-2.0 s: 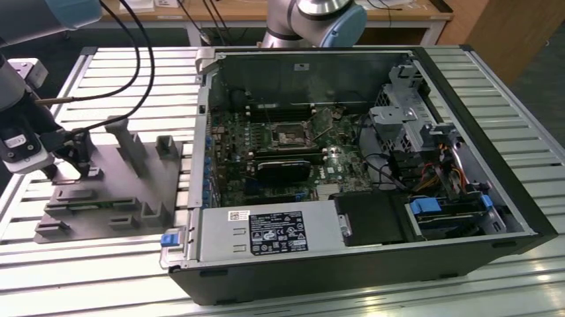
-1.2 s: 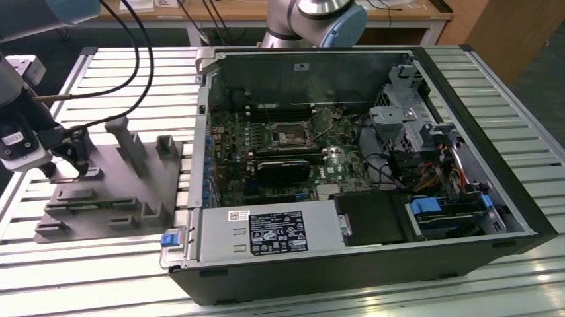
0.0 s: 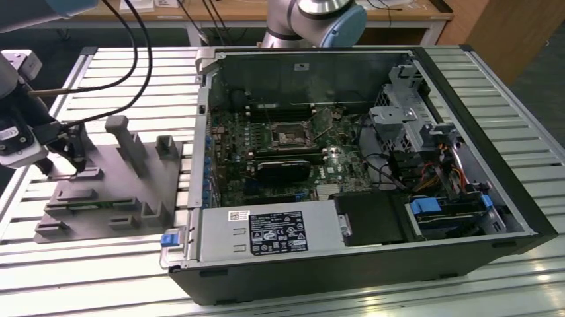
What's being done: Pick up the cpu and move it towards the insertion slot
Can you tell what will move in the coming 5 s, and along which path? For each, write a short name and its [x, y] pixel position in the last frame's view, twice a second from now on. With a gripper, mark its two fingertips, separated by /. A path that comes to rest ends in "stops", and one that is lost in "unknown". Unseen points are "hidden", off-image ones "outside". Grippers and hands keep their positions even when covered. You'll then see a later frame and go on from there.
silver square CPU: [64, 168] [62, 166] [60, 165] [59, 164] [58, 162] [56, 161] [54, 158] [51, 155] [49, 152] [46, 149] [44, 146]
gripper: [81, 169]/[53, 171] [80, 167]/[52, 169] [79, 166]/[50, 168] [78, 164]/[49, 166] [77, 163]/[48, 165] [75, 161]/[46, 163] [73, 159]/[44, 161] [72, 157]/[42, 159] [69, 155]/[39, 156] [66, 151]/[36, 153] [62, 147]/[31, 148]

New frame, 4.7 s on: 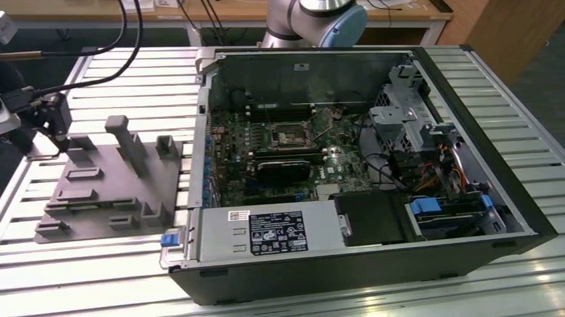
silver square CPU: [45, 148] [43, 145] [40, 143] [39, 141] [42, 139] [41, 136] [40, 132] [48, 131] [55, 131] [63, 130] [66, 130]
gripper: [64, 149]/[33, 151] [61, 145]/[30, 147] [59, 142]/[27, 144] [59, 141]/[27, 143] [63, 140]/[31, 142] [61, 135]/[28, 137] [61, 133]/[29, 135] [69, 133]/[36, 134] [79, 132]/[46, 134] [83, 132]/[51, 134] [87, 132]/[55, 133]

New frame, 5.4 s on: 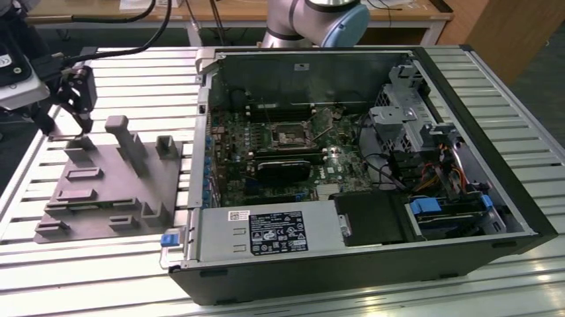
silver square CPU: [67, 129] [64, 123] [60, 116] [57, 110] [54, 103] [60, 100] [68, 97] [76, 94] [80, 90] [83, 85] [97, 84]
gripper: [87, 130]/[55, 131] [85, 125]/[52, 126] [82, 119]/[48, 121] [79, 112]/[44, 114] [77, 105]/[41, 106] [80, 101]/[44, 102] [91, 100]/[55, 101] [99, 98]/[63, 99] [102, 93]/[65, 94] [106, 90]/[69, 91] [114, 88]/[77, 89]

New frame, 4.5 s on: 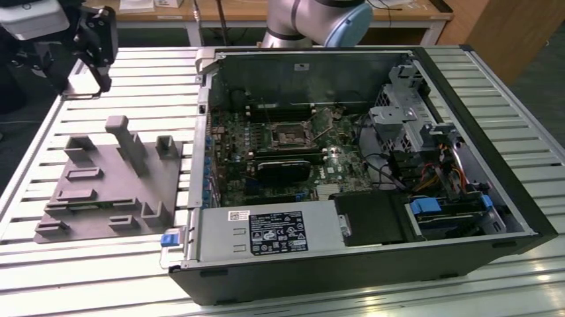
silver square CPU: [83, 85] [97, 84] [111, 83] [124, 82] [132, 80] [139, 78] [145, 76] [158, 75] [172, 75] [191, 74] [207, 73]
gripper: [106, 90]/[69, 91] [114, 88]/[77, 89] [131, 87]/[95, 88] [148, 86]/[112, 87] [151, 82]/[115, 83] [156, 80]/[120, 81] [166, 80]/[130, 80] [178, 79]/[142, 80] [193, 79]/[158, 80] [209, 79]/[174, 79] [226, 78]/[192, 79]

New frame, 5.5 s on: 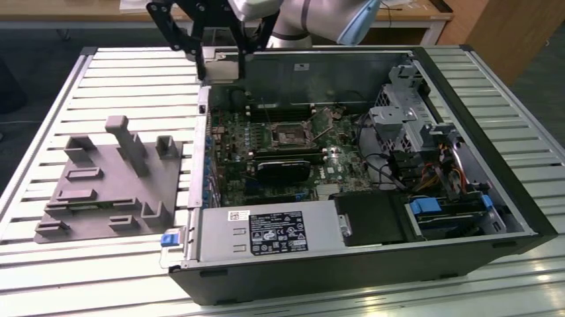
silver square CPU: [222, 72] [226, 68] [228, 65] [228, 61] [228, 58] [231, 55] [237, 52] [243, 50] [248, 50] [254, 49] [259, 49]
gripper: [241, 77]/[207, 77] [245, 73]/[212, 73] [245, 71]/[213, 71] [245, 66]/[213, 66] [245, 62]/[214, 62] [248, 60]/[217, 59] [254, 57]/[224, 57] [259, 54]/[229, 54] [260, 52]/[231, 52] [268, 52]/[239, 51] [275, 52]/[247, 51]

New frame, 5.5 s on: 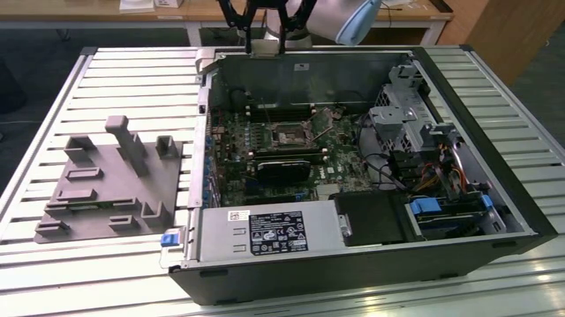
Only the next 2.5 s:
silver square CPU: [265, 48] [271, 48] [278, 48] [286, 48] [294, 48] [301, 48]
gripper: [280, 53]/[252, 52] [286, 53]/[258, 52] [293, 53]/[266, 52] [301, 53]/[274, 52] [309, 53]/[282, 52] [316, 53]/[290, 52]

